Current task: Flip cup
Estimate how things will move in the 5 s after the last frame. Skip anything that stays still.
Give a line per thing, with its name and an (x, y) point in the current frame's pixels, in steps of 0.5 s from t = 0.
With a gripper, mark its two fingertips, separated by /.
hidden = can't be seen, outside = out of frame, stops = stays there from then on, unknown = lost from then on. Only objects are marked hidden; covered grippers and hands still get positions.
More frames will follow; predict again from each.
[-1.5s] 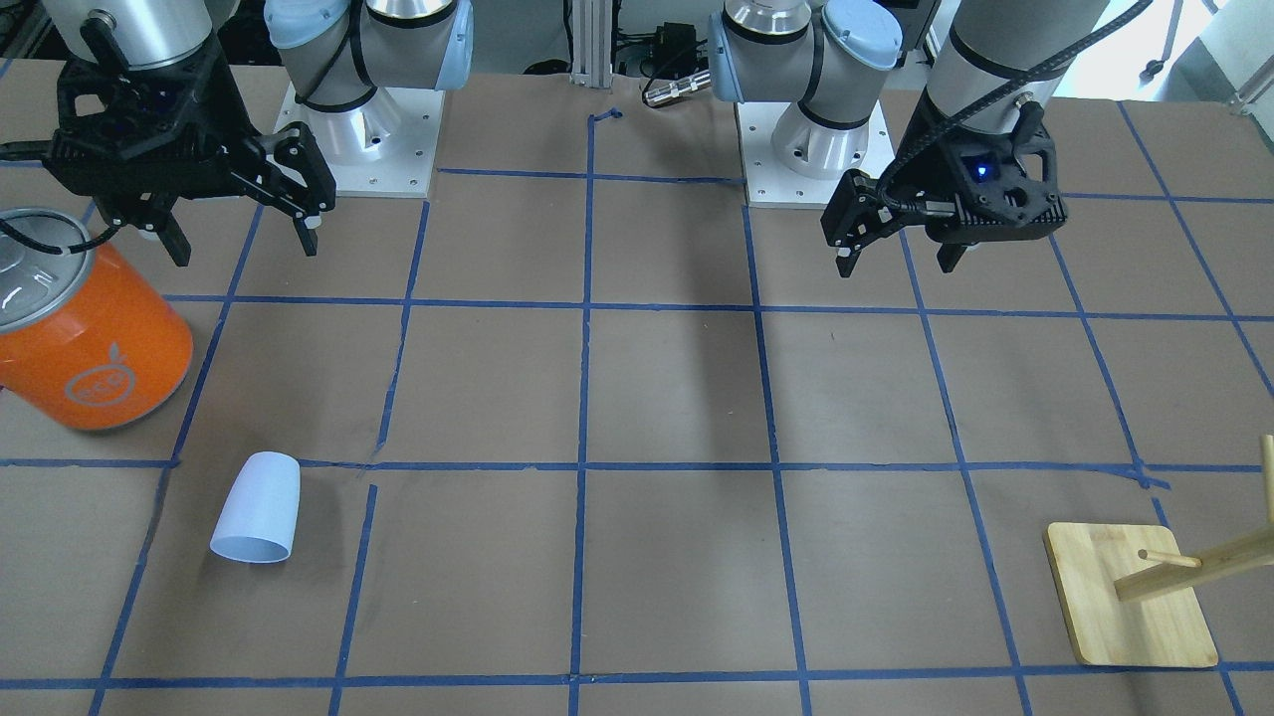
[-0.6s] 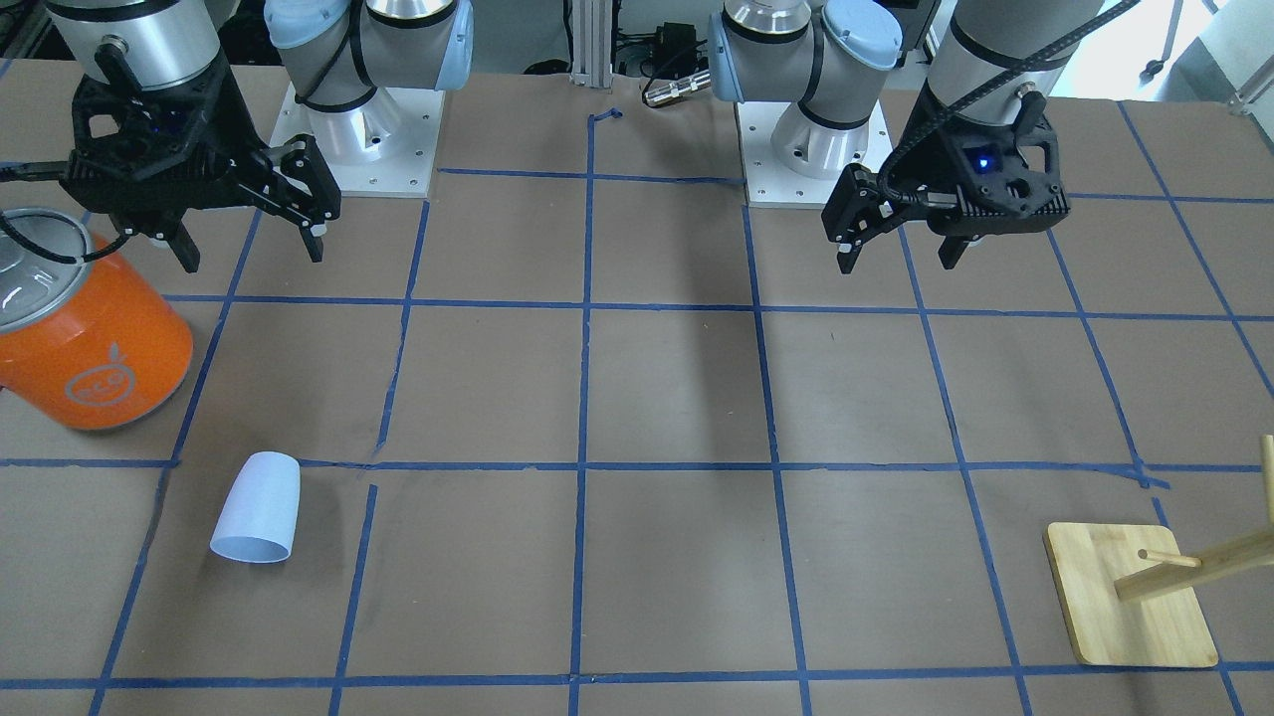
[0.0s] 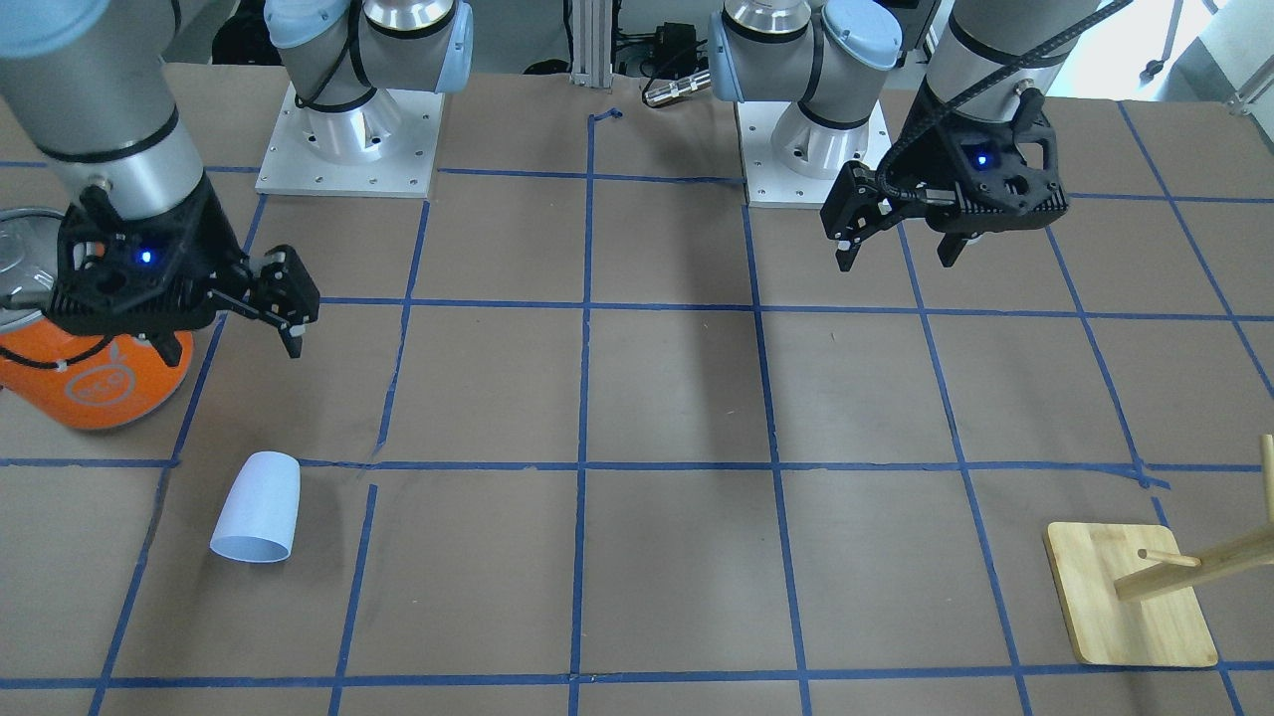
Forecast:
light blue cup: (257, 509) (257, 509) (257, 509) (257, 509) (257, 509) (258, 509) (261, 509) (265, 508) (270, 508) (321, 500) (438, 481)
robot's left gripper: (937, 264)/(845, 267) (937, 264)/(845, 267) (936, 264)/(844, 268) (932, 266)/(842, 270) (934, 266)/(843, 269) (933, 266)/(842, 270) (934, 267)/(843, 270) (937, 268)/(846, 272) (941, 269)/(849, 272) (957, 272)/(865, 277) (979, 273)/(886, 280)
robot's right gripper: (294, 348)/(184, 356) (269, 484)/(167, 491) (276, 538)/(184, 543) (284, 544)/(197, 549) (298, 531)/(214, 537) (302, 531)/(220, 538) (307, 534)/(226, 541) (301, 537)/(236, 542) (283, 542)/(259, 544) (333, 531)/(308, 537) (483, 494)/(465, 508)

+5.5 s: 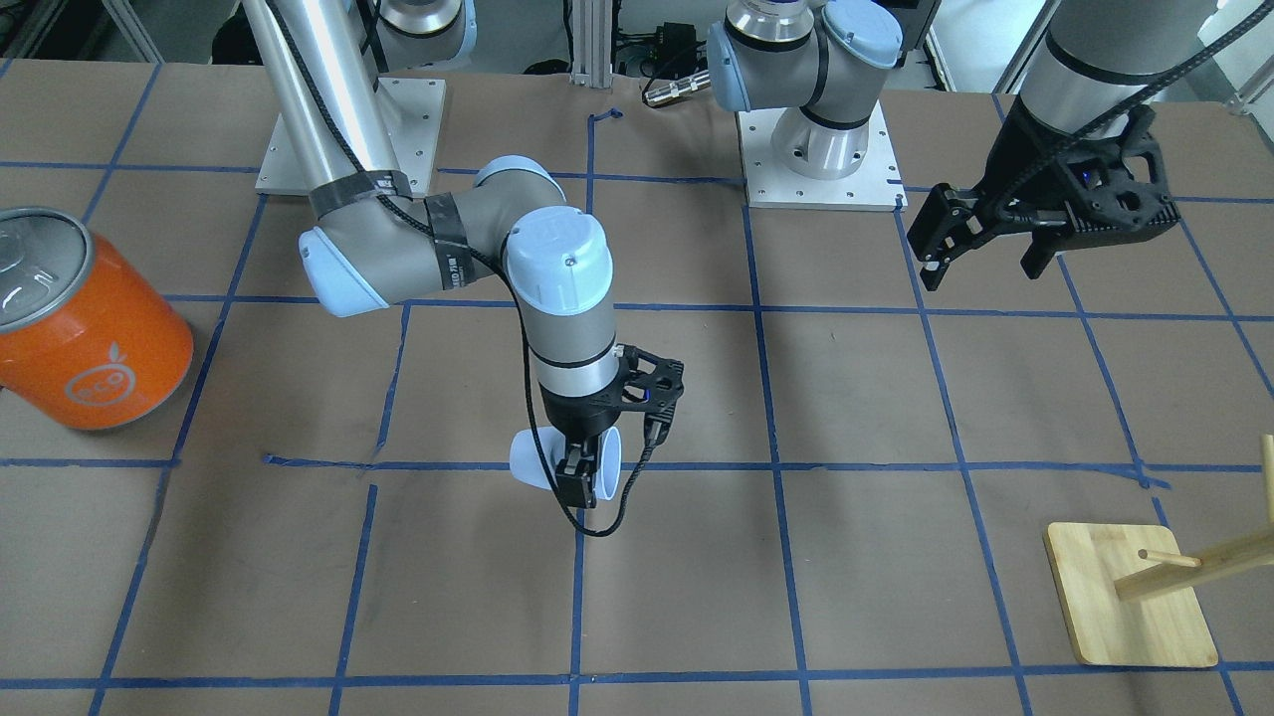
light blue cup: (563, 461) (583, 467) (602, 473) (613, 477) stops
robot's left gripper: (1021, 276)/(929, 286) (1027, 275)/(937, 285) (1032, 271)/(942, 281) (1037, 258)/(945, 270) (1031, 270)/(942, 281) (1031, 284)/(941, 294) (1000, 313)/(912, 318) (899, 404)/(818, 406) (791, 473)/(718, 470) (719, 490)/(651, 485) (683, 483)/(616, 477)
robot's right gripper: (598, 467)/(593, 486) (635, 471)/(635, 489) (641, 471)/(642, 489) (643, 465)/(644, 501) (644, 449)/(644, 511) (643, 438)/(641, 501) (603, 413)/(585, 480) (488, 406)/(429, 476) (390, 387)/(291, 448) (344, 328)/(227, 372) (272, 220)/(153, 241)

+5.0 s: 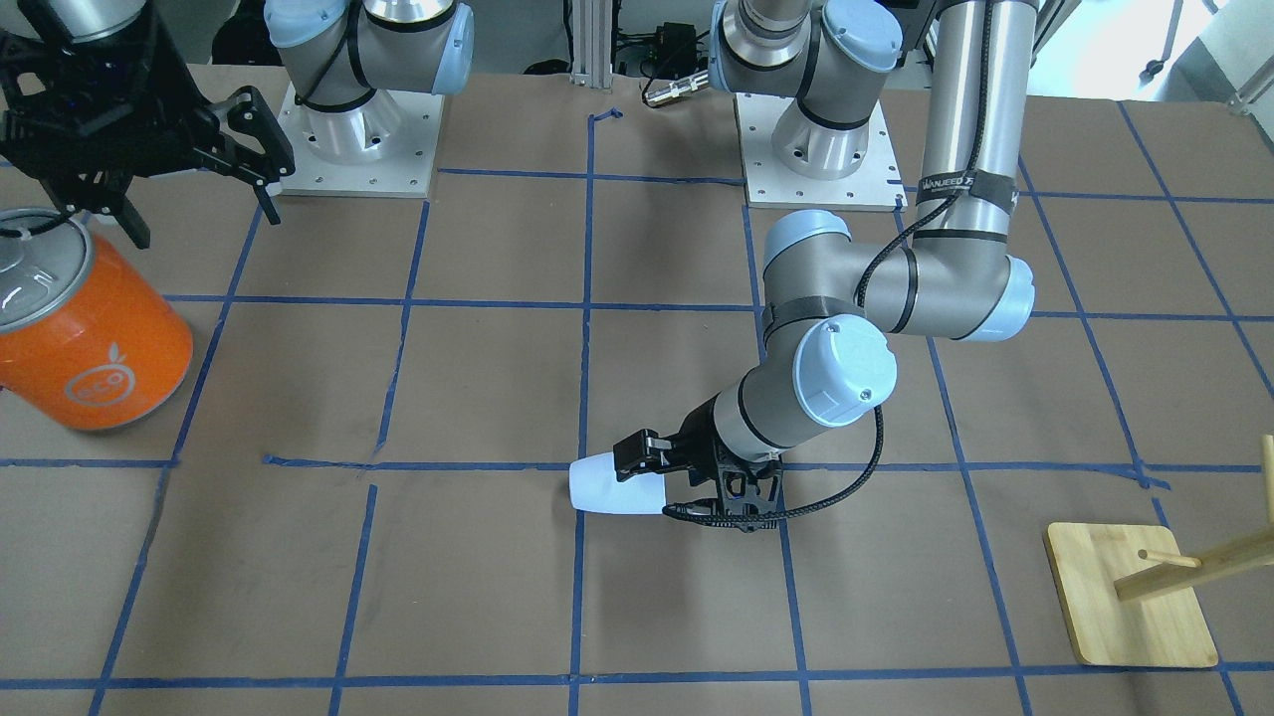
light blue cup: (617, 481) (620, 482) (623, 483) (663, 493) (724, 505) (791, 519) (854, 541) (911, 561) stops
robot's left gripper: (684, 483)/(617, 477) (659, 479)/(594, 473) (631, 478)/(594, 476) (639, 496)/(628, 497) (680, 505)/(676, 505) (780, 531)/(776, 531) (880, 567)/(875, 567) (890, 572)/(886, 573) (884, 575)/(877, 575) (909, 560)/(860, 565) (970, 454)/(877, 466)
robot's right gripper: (273, 222)/(154, 244) (263, 208)/(150, 203) (308, 212)/(197, 209) (330, 218)/(218, 220) (330, 220)/(216, 231) (316, 238)/(198, 249) (298, 238)/(180, 246) stops

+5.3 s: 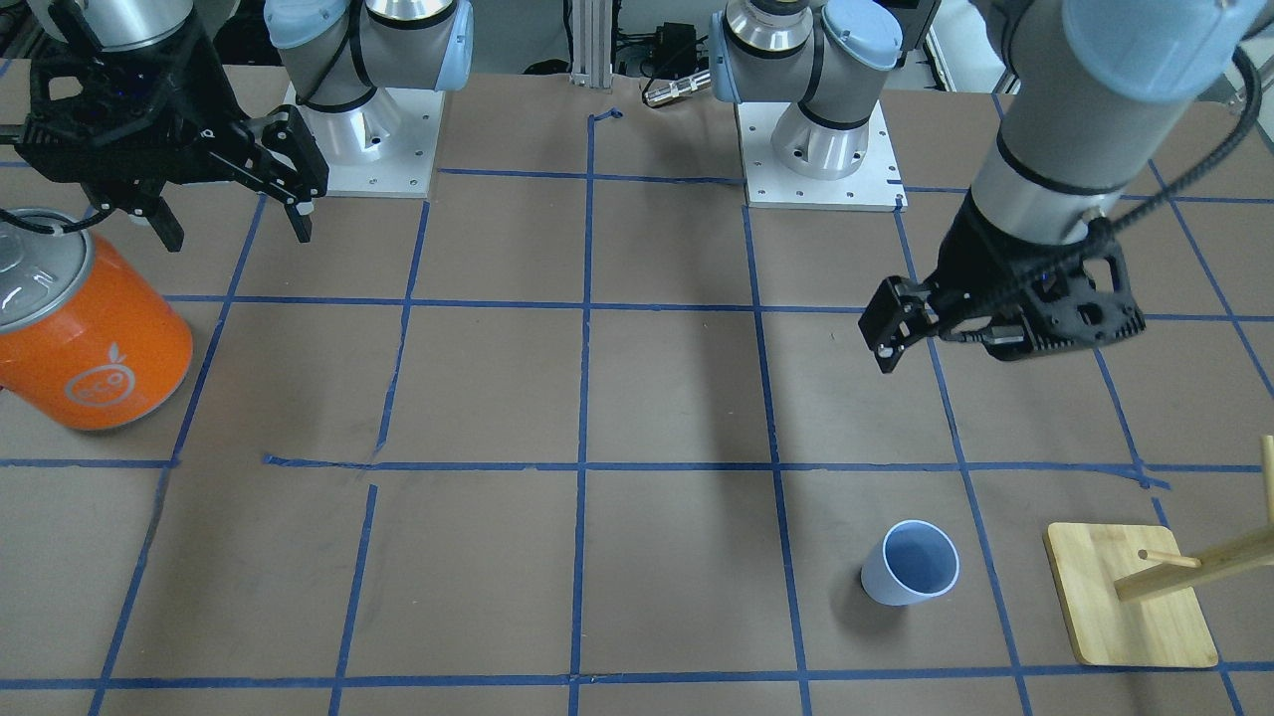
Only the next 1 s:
robot's left gripper: (981, 358)/(886, 374) (931, 279)/(840, 286) (938, 271)/(843, 272)

